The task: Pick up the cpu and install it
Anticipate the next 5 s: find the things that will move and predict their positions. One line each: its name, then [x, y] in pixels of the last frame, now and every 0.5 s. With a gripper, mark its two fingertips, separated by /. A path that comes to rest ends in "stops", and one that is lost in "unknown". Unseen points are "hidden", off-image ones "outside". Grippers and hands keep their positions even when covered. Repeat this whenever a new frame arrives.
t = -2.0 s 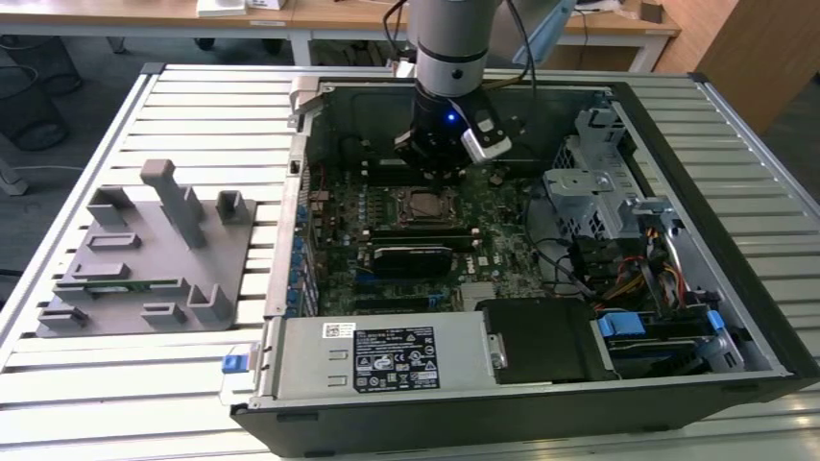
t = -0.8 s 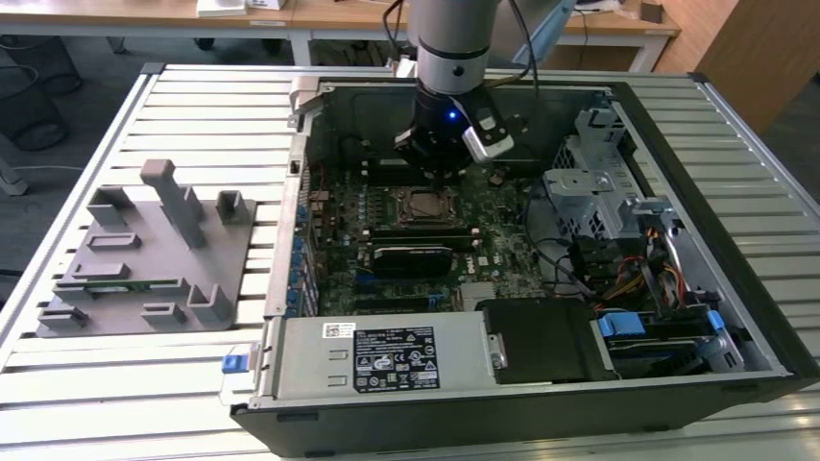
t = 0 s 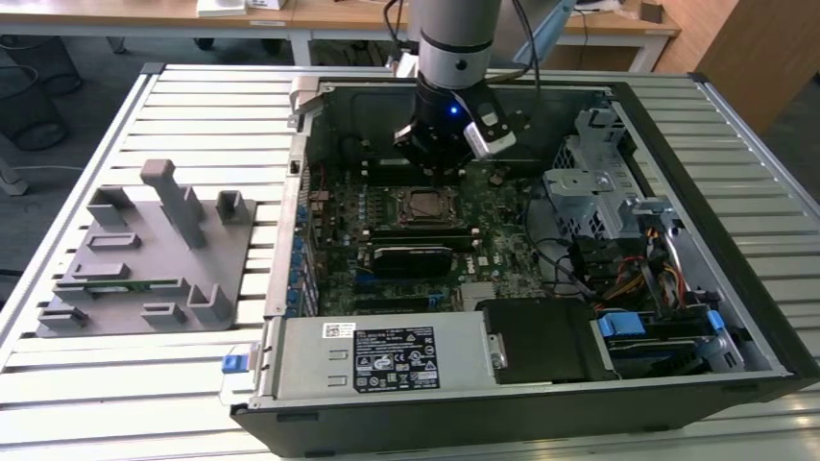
gripper: [432, 191]/[432, 191] [431, 193]/[430, 193] [431, 196]/[431, 196] [432, 198]/[431, 198] [432, 195]/[432, 195] [432, 193]/[432, 193] [433, 196]/[433, 196] [434, 203]/[434, 203] [434, 202]/[434, 202] [435, 204]/[435, 204] [436, 210]/[435, 210]

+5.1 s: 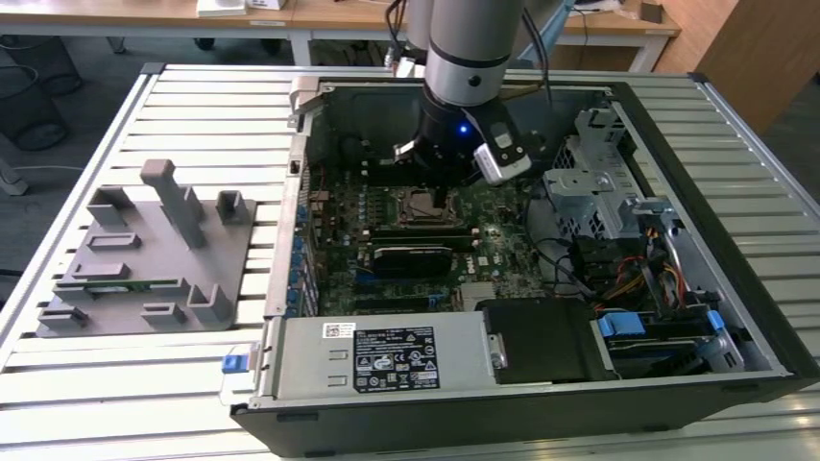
gripper: [436, 211]/[435, 211] [435, 209]/[435, 209] [436, 213]/[435, 213] [435, 218]/[435, 218] [430, 220]/[430, 220] [424, 223]/[424, 223] [420, 226]/[419, 226] stops

